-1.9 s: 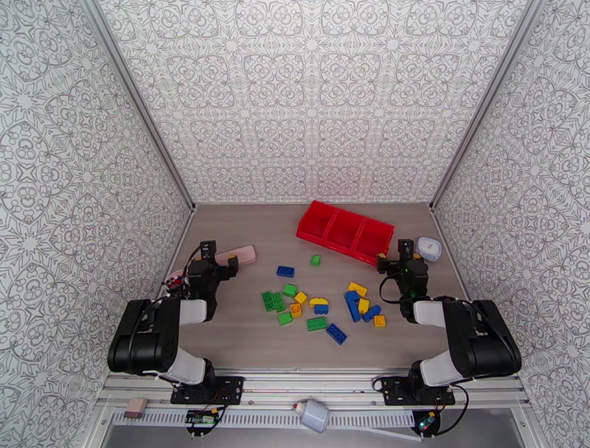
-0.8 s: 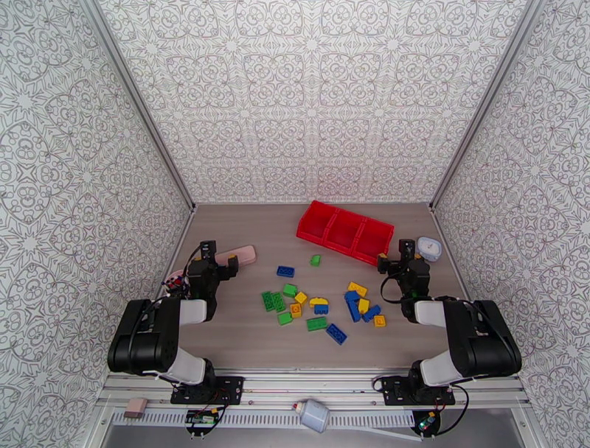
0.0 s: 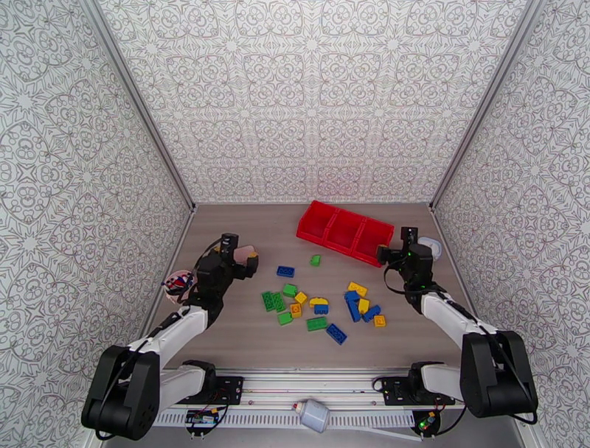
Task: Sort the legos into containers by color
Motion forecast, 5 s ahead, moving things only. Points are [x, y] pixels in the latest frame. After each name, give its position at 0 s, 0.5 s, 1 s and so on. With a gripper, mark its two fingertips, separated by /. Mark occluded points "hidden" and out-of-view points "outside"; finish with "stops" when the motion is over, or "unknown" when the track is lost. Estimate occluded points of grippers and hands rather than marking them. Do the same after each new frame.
red three-compartment bin: [345, 233] [345, 233] [342, 234] [340, 234] [319, 233] [311, 234] stops
left gripper: [216, 249]/[254, 253] [261, 257]/[292, 277] [267, 258]/[297, 278] [273, 259]/[301, 280] [274, 272]/[301, 294] [273, 278]/[302, 301] [273, 286]/[300, 310] [280, 289]/[305, 318] [288, 291]/[309, 325] [297, 287]/[316, 325] [307, 278]/[324, 317]
right gripper: [381, 247]/[416, 247] [375, 246]/[396, 247] [376, 245]/[391, 247] [377, 244]/[385, 246] [359, 237]/[367, 238] [346, 245]/[361, 245] [332, 273]/[352, 272] [342, 277]/[361, 277] [352, 281]/[370, 281] [358, 286]/[374, 286] [361, 288]/[374, 288]

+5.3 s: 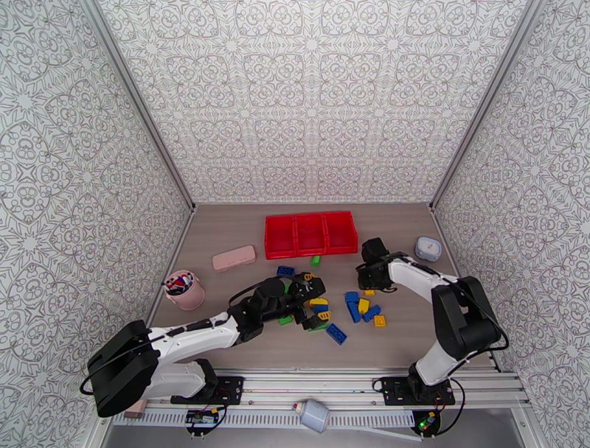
long yellow brick: [369, 289] [360, 261] [342, 233] [339, 238] [338, 240] [338, 240] [338, 240] [338, 240] [338, 240] [338, 240] hidden
left gripper: [311, 276]/[327, 314] [304, 269]/[325, 304] [296, 264]/[322, 294] [302, 269]/[320, 306] [307, 274]/[319, 315] [308, 275]/[319, 318] [309, 276]/[319, 318] [306, 268]/[319, 306] [286, 266]/[308, 295] [265, 265]/[298, 283] [263, 274]/[290, 285]
right gripper: [362, 287]/[374, 287] [354, 259]/[365, 259] [337, 231]/[348, 231] [338, 236]/[355, 236] [341, 275]/[359, 275] [343, 291]/[359, 290] [345, 298]/[359, 297] [345, 289]/[357, 289] [325, 260]/[337, 260] [306, 232]/[317, 232] [308, 245]/[322, 244]

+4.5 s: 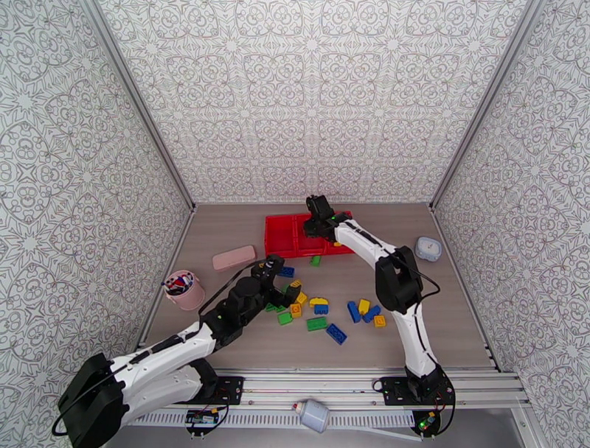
long green brick: [268, 301] [268, 301] [268, 301] [268, 301] [269, 302] [270, 293] [274, 269] [277, 248] [277, 239] stops
left gripper: [265, 265]/[298, 283] [263, 274]/[290, 285] [261, 283]/[282, 287] [260, 293]/[278, 291] [262, 301]/[277, 297] [265, 293]/[276, 290] [268, 268]/[279, 265] [271, 247]/[283, 245] [270, 235]/[285, 234] [258, 239]/[284, 239] [254, 251]/[284, 265]
right gripper: [306, 232]/[317, 232] [308, 245]/[322, 244] [310, 257]/[327, 255] [312, 265]/[330, 263] [313, 266]/[331, 264] [312, 265]/[331, 263] [312, 263]/[331, 261] [312, 263]/[332, 261] [314, 264]/[333, 263] [312, 265]/[329, 265] [307, 266]/[323, 267]

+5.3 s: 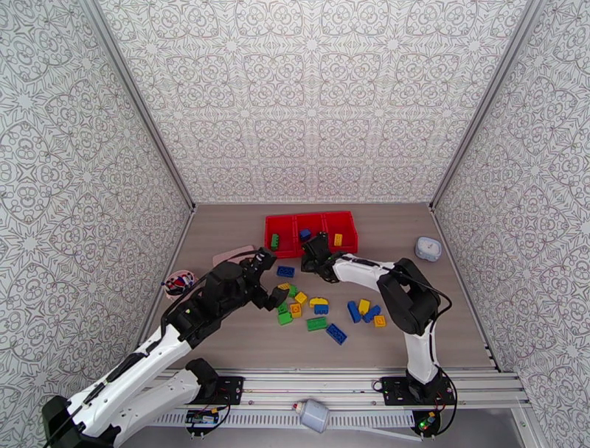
left gripper: [256, 261]/[286, 287] [264, 269]/[289, 299] [265, 270]/[289, 300] [265, 270]/[289, 300] [265, 270]/[289, 300] [259, 267]/[285, 296] [256, 265]/[283, 293] [255, 263]/[282, 290] [261, 263]/[285, 283] [271, 264]/[290, 274] [281, 266]/[296, 268]
right gripper: [304, 266]/[319, 268] [301, 264]/[314, 266] [300, 262]/[312, 265] [301, 262]/[311, 265] [308, 269]/[318, 271] [301, 263]/[312, 265] [280, 240]/[290, 241] [282, 242]/[297, 243] [290, 252]/[307, 251] [300, 266]/[318, 264] [308, 276]/[327, 274]

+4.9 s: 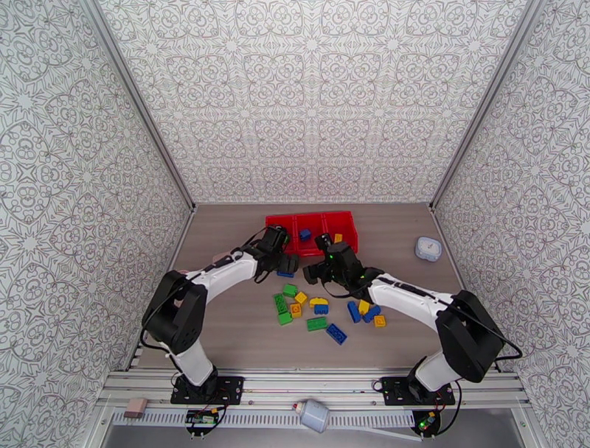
long blue brick: [286, 271] [286, 271] hidden hidden hidden [312, 240] stops
left gripper: [280, 265]/[295, 267] [284, 270]/[297, 272] [287, 265]/[295, 270] [298, 246]/[306, 252] [305, 234]/[314, 239] [306, 233]/[318, 234] [302, 231]/[319, 232] [296, 250]/[320, 269] [308, 277]/[322, 313] [312, 283]/[323, 322] [313, 283]/[324, 322]
right gripper: [307, 276]/[325, 273] [311, 278]/[330, 276] [311, 278]/[331, 275] [314, 275]/[334, 273] [317, 274]/[337, 272] [322, 274]/[342, 273] [331, 280]/[353, 280] [343, 290]/[362, 291] [352, 299]/[369, 301] [355, 303]/[370, 306] [356, 305]/[369, 308]

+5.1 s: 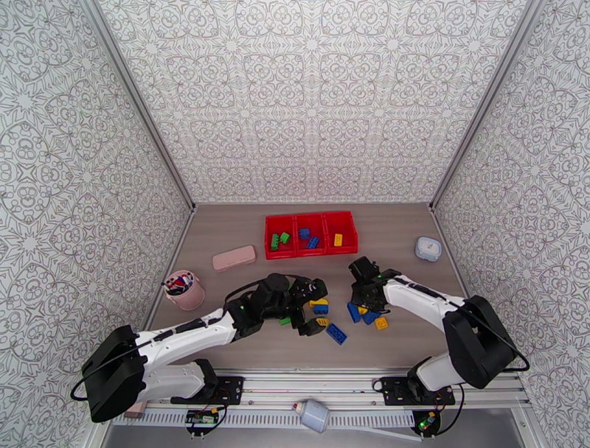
yellow brick: [362, 307] [361, 304] hidden hidden hidden [333, 237] stops
left gripper: [313, 283]/[324, 322] [311, 283]/[322, 321] [302, 279]/[319, 313] [297, 277]/[316, 309] [293, 277]/[313, 308] [283, 286]/[301, 308] [287, 297]/[294, 315] [294, 301]/[295, 319] [296, 304]/[296, 317] [296, 302]/[295, 313] [295, 300]/[294, 311]
right gripper: [356, 305]/[369, 308] [355, 301]/[367, 304] [347, 275]/[358, 278] [340, 243]/[350, 245] [335, 232]/[346, 234] [334, 234]/[352, 235] [341, 247]/[361, 247] [343, 251]/[363, 251] stops

